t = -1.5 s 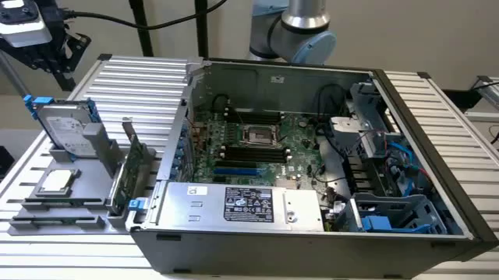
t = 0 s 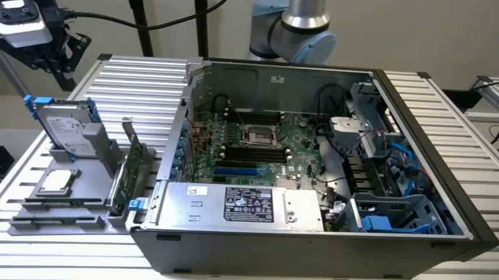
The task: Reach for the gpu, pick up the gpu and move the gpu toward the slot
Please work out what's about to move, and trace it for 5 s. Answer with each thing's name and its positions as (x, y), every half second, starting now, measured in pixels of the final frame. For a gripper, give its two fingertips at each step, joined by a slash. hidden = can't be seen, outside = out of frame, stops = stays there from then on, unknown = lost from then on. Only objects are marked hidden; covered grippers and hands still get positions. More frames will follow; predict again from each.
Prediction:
black two-finger gripper: (66, 90)/(73, 89) (70, 96)/(77, 94) (75, 101)/(82, 100) (79, 108)/(85, 106) (84, 114)/(90, 113) (90, 121)/(96, 119) (95, 126)/(101, 125) (98, 132)/(104, 130) (99, 137)/(106, 135) stops

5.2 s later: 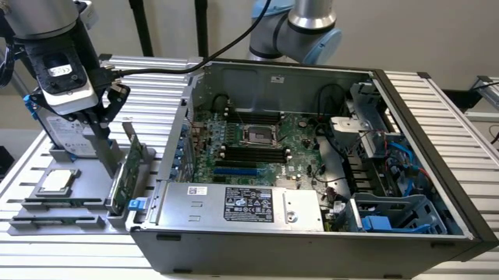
black two-finger gripper: (100, 138)/(106, 137) (97, 139)/(109, 137) (94, 139)/(111, 137) (90, 139)/(114, 138) (91, 141)/(115, 139) (92, 142)/(115, 141) (93, 144)/(116, 142) (95, 150)/(117, 148) (96, 155)/(118, 153) (97, 161)/(120, 158) (98, 165)/(121, 162)

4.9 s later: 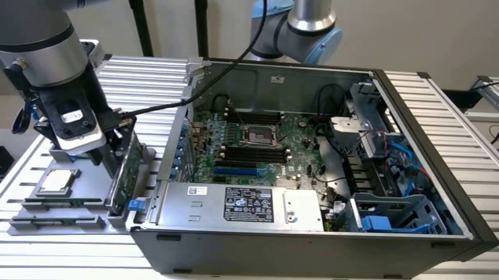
black two-finger gripper: (97, 165)/(121, 162) (101, 167)/(123, 164) (104, 169)/(125, 166) (108, 172)/(128, 169) (111, 174)/(130, 171) (113, 175)/(130, 172) (114, 175)/(129, 173) stops

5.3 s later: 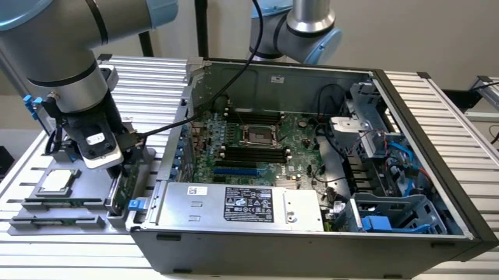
green graphics card: (126, 173) (125, 173) (124, 172) (122, 170) (121, 168) (119, 164) (116, 159) (114, 153) (118, 146) (126, 138) (134, 129)
black two-finger gripper: (117, 176)/(126, 174) (116, 175)/(126, 173) (116, 173)/(125, 172) (114, 171)/(124, 170) (113, 170)/(122, 168) (111, 165)/(120, 163) (108, 158)/(118, 156) (107, 148)/(117, 147) (111, 138)/(121, 137) (119, 127)/(129, 126) (126, 116)/(137, 115)

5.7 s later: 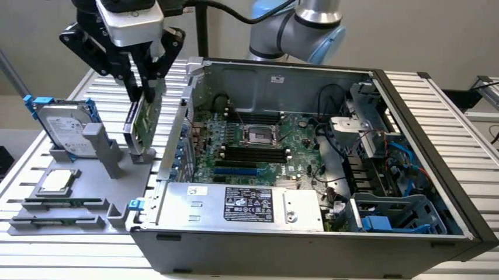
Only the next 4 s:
green graphics card: (145, 117) (159, 116) (174, 115) (188, 115) (205, 114) (222, 114) (237, 114) (251, 115) (266, 116)
black two-finger gripper: (136, 101)/(149, 100) (152, 100)/(165, 99) (168, 98)/(181, 98) (183, 97)/(196, 97) (199, 97)/(213, 97) (216, 98)/(229, 98) (231, 99)/(244, 100) (245, 101)/(258, 102) (260, 102)/(273, 103)

